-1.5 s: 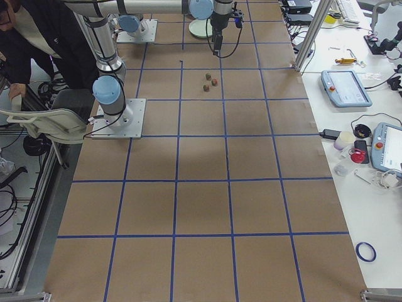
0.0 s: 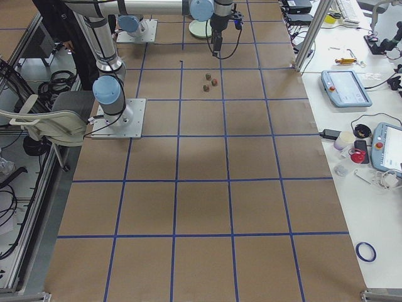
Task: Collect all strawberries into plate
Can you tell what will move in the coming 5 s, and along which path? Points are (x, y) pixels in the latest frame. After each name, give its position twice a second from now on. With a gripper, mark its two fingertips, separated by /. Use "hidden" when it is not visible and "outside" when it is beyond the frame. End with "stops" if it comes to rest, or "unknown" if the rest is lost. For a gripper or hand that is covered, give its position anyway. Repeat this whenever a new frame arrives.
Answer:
dark red strawberry: (206, 88) (206, 88) (206, 88) (206, 88) (206, 88) (206, 88) (206, 88) (206, 88) (206, 88) (206, 88) (212, 79)
robot's left gripper: outside outside outside outside/(209, 0) outside/(209, 1) outside/(208, 2) outside/(208, 4) stops
robot's right gripper: (213, 44)/(214, 56) (213, 44)/(215, 55) (214, 43)/(215, 55) (214, 43)/(216, 55) (215, 42)/(217, 55) (211, 48)/(217, 60) (208, 65)/(214, 77) (204, 75)/(211, 87) (204, 80)/(211, 90) (205, 85)/(208, 90) (211, 80)/(214, 84)

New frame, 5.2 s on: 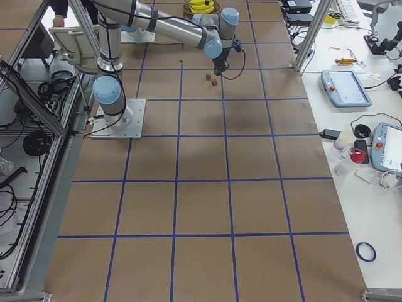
dark red strawberry: (217, 72) (213, 63) (209, 57) (207, 59) stops
robot's right gripper: (215, 71)/(218, 74) (212, 56)/(215, 59) (207, 55)/(210, 58) (205, 56)/(208, 60) (204, 49)/(211, 59) (213, 49)/(220, 59) (216, 63)/(224, 73) (212, 72)/(220, 83) (211, 78)/(218, 87) (213, 81)/(216, 86) (219, 73)/(222, 77)

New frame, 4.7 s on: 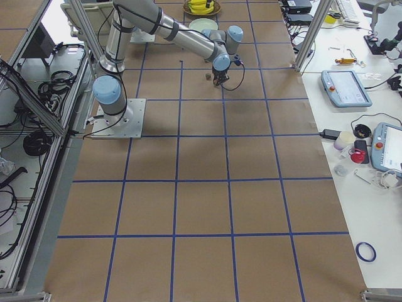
bright red strawberry: (215, 82) (214, 72) (213, 62) (213, 56) (212, 59) (211, 62) hidden hidden hidden hidden hidden
robot's right gripper: (214, 81)/(217, 85) (219, 65)/(222, 69) (213, 51)/(215, 55) (212, 55)/(214, 58) (211, 60)/(213, 64) (209, 58)/(214, 65) (213, 51)/(221, 60) (207, 61)/(216, 70) (201, 69)/(211, 77) (204, 72)/(212, 78) (214, 71)/(214, 71)

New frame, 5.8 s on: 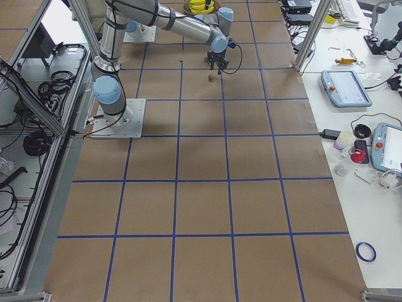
green-topped strawberry: (210, 78) (210, 78) (210, 77) (211, 67) (212, 57) (212, 50) (210, 50) stops
robot's left gripper: (206, 2)/(206, 10) (206, 2)/(206, 10) (206, 2)/(206, 10) (206, 1)/(206, 10) (207, 0)/(207, 8) outside/(210, 4) outside/(210, 6) outside/(210, 7) outside/(211, 7) (211, 2)/(213, 9) (214, 13)/(216, 21)
robot's right gripper: (212, 70)/(218, 74) (205, 71)/(215, 78) (205, 76)/(212, 80) (212, 72)/(216, 75) (213, 57)/(216, 60) (208, 47)/(211, 50) (205, 46)/(208, 49) (204, 48)/(207, 51) (203, 38)/(211, 47) (211, 34)/(218, 43) (218, 40)/(223, 51)

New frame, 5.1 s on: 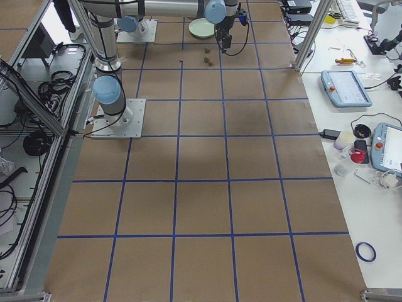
green-topped strawberry: (207, 50) (207, 50) (207, 50) (207, 50) (207, 50) hidden hidden hidden hidden (197, 32) hidden
robot's left gripper: (214, 16)/(216, 24) (215, 26)/(216, 34) (210, 37)/(212, 44) (207, 44)/(209, 51) (204, 49)/(205, 52) (207, 42)/(208, 45) (208, 24)/(207, 27) (205, 21)/(204, 24) (208, 16)/(207, 23) (213, 20)/(215, 29) (208, 35)/(210, 43)
robot's right gripper: (218, 41)/(223, 53) (218, 44)/(221, 55) (216, 45)/(219, 57) stops

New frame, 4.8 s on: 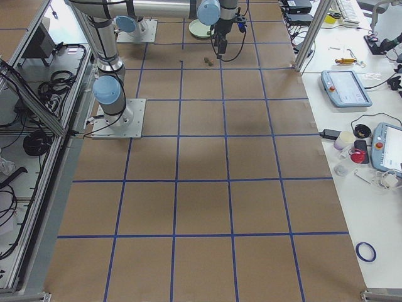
dark red strawberry: (206, 60) (206, 60) (206, 60) (206, 60) (206, 60) (206, 60) (206, 59) (207, 56) (207, 53) (208, 45) (208, 36)
robot's left gripper: (211, 30)/(213, 38) (208, 43)/(208, 50) (208, 51)/(207, 57) (208, 55)/(207, 60) (207, 55)/(206, 60) (207, 53)/(205, 58) (206, 55)/(204, 59) (206, 56)/(205, 58) (207, 50)/(206, 53) (207, 31)/(206, 34) (206, 18)/(204, 20)

